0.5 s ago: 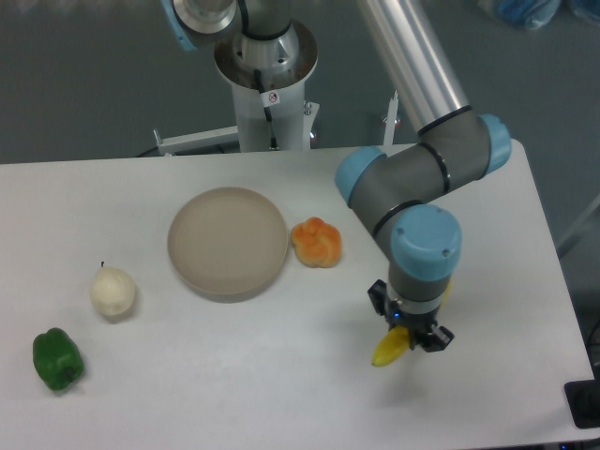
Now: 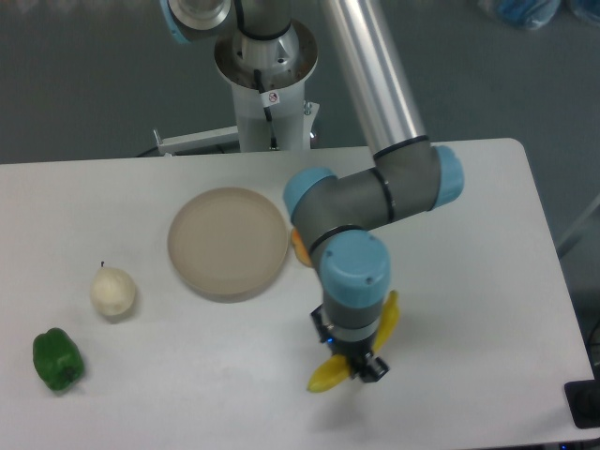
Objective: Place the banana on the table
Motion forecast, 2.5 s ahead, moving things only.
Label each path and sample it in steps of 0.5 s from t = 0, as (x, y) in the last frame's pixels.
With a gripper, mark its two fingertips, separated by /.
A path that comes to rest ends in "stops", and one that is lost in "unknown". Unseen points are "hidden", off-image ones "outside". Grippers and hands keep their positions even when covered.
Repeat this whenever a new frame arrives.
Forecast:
yellow banana: (361, 349) (284, 381) (237, 387) stops
gripper: (347, 363)/(347, 363) (279, 402)/(279, 401) (241, 399)/(228, 377) (253, 394)/(226, 352) (305, 389)/(270, 350) (390, 356)/(346, 322)

